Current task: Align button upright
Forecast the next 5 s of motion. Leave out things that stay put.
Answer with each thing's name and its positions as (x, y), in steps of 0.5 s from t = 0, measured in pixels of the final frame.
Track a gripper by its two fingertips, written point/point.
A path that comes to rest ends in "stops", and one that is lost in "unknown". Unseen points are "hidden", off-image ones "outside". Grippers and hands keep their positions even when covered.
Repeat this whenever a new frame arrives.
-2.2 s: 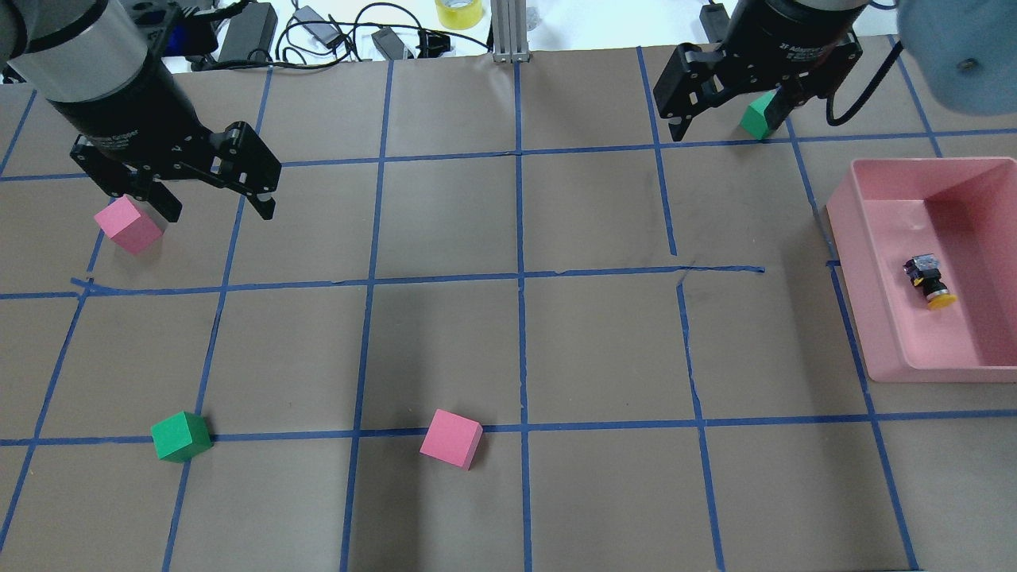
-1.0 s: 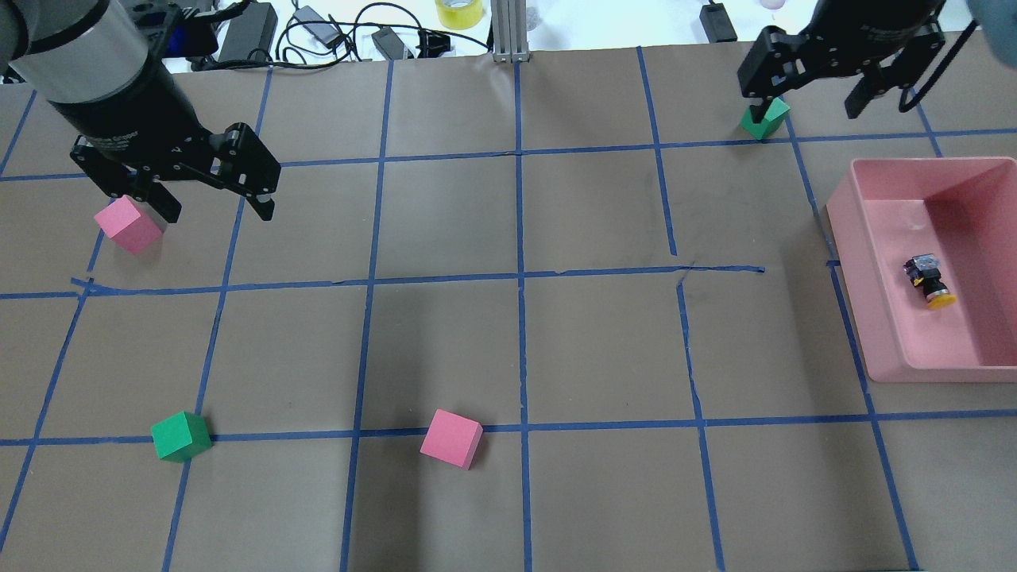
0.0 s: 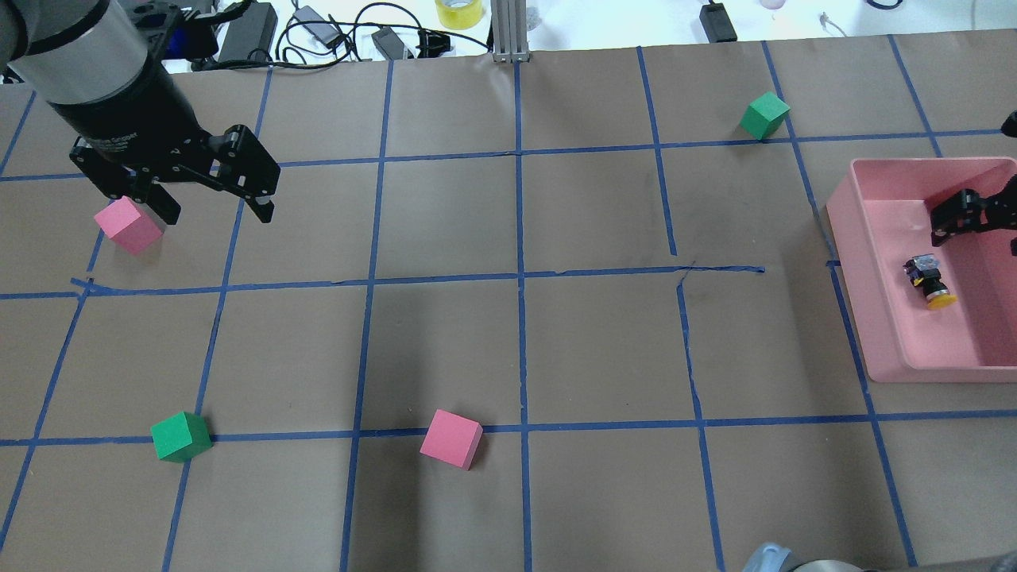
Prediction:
robot's right gripper: (946, 229)/outside (927, 263)/(996, 272) (920, 270)/(987, 280) (921, 268)/(988, 276) (914, 252)/(973, 246) (904, 259)/(960, 252) (896, 256)/(950, 248) (896, 259)/(950, 250) (899, 267)/(954, 258) (902, 273)/(947, 266) (914, 270)/(936, 267)

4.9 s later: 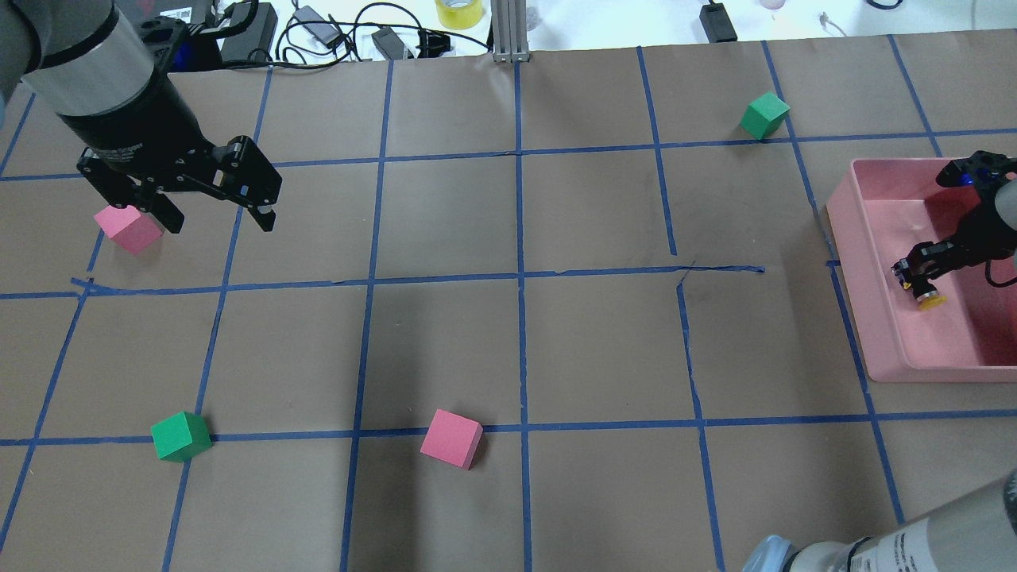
yellow-capped black push button: (918, 281) (932, 271) (899, 225) (862, 176) (686, 201) (550, 231) (498, 266) (501, 278) stops
robot's right gripper: (913, 270)/(936, 267) (923, 260)/(945, 256) (945, 200)/(970, 198) (855, 153)/(882, 151) (653, 171)/(679, 171) (518, 227)/(542, 228) (486, 254)/(508, 255) (491, 266)/(512, 265) (496, 272)/(518, 271) (496, 272)/(520, 271) (486, 251)/(543, 250)

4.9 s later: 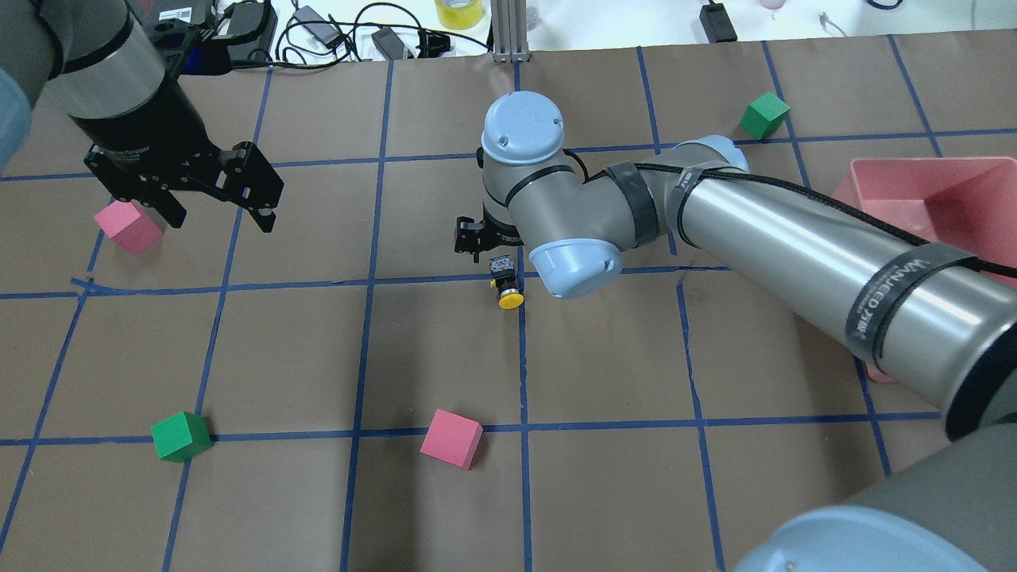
robot's left gripper: (184, 222)/(267, 225) (211, 227)/(288, 231) (307, 230)/(376, 236) (389, 260)/(453, 257) (439, 289)/(500, 275) (468, 287)/(527, 275) (474, 300)/(529, 293) (480, 304)/(532, 299) (489, 300)/(531, 296) (504, 302)/(528, 299) (510, 298)/(530, 283)
robot's right gripper: (483, 256)/(538, 255) (556, 209)/(623, 212) (648, 187)/(733, 186) (674, 172)/(766, 168) (686, 175)/(778, 171) stops

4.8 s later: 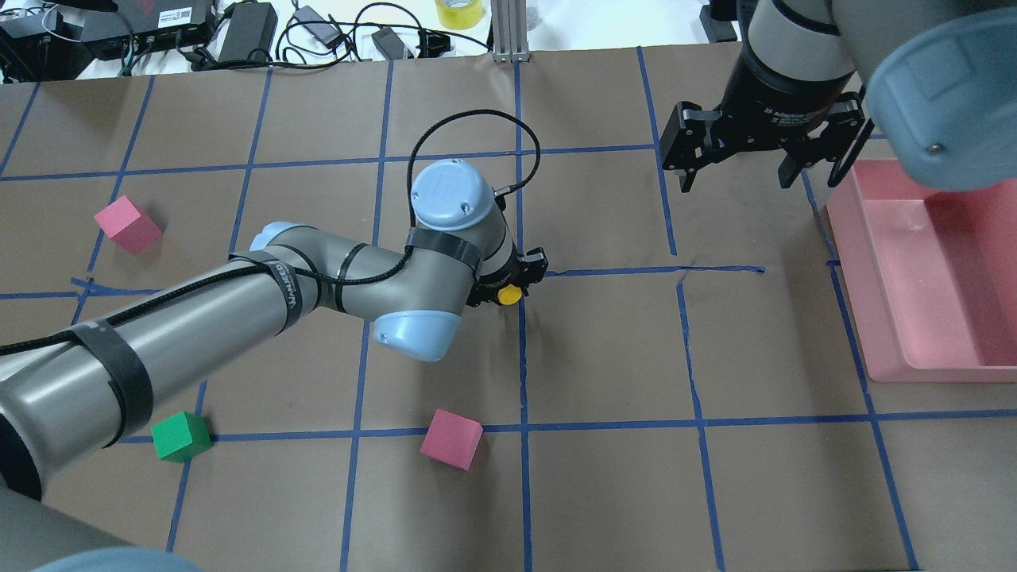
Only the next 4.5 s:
yellow-capped black push button: (507, 281) (524, 274) (540, 282) (542, 295) (540, 301) stops
robot's left gripper: (500, 300)/(523, 291) (532, 288)/(544, 266) (555, 290)/(561, 265) (552, 307)/(558, 282) (551, 313)/(557, 289) (538, 321)/(549, 273) (497, 283)/(511, 227) (376, 227)/(422, 183) (239, 196)/(311, 171) (189, 187)/(272, 167)

